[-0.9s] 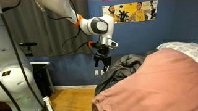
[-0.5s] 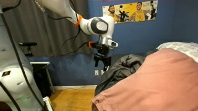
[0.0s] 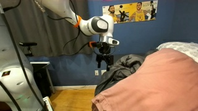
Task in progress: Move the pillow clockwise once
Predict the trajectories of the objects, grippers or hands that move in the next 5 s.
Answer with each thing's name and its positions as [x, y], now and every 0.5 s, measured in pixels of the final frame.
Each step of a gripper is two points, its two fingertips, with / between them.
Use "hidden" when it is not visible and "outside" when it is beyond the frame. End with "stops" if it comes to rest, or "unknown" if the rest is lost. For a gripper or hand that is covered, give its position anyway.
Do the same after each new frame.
pink pillow: [161, 88] [161, 88] [161, 88] [161, 88] [162, 88] [162, 88] [162, 88] [162, 88] [163, 88] [165, 86] [170, 78]
gripper: [108, 71]/[100, 68] [123, 58]/[113, 61] [141, 52]/[128, 58] [140, 52]/[128, 58] [144, 53]/[132, 59] [153, 61]/[139, 65] [161, 63]/[147, 69] [163, 66]/[150, 72] [161, 70]/[155, 73] [164, 67]/[161, 68] [181, 39]/[179, 41]

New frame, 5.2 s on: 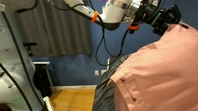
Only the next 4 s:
pink pillow: [172, 74] [175, 72] [175, 77] [173, 80] [171, 81] [170, 83] [171, 86] [171, 89] [165, 92]
gripper: [187, 29]/[184, 31] [197, 10]/[194, 13] [192, 26]/[189, 29] outside outside outside outside outside outside/[189, 13]

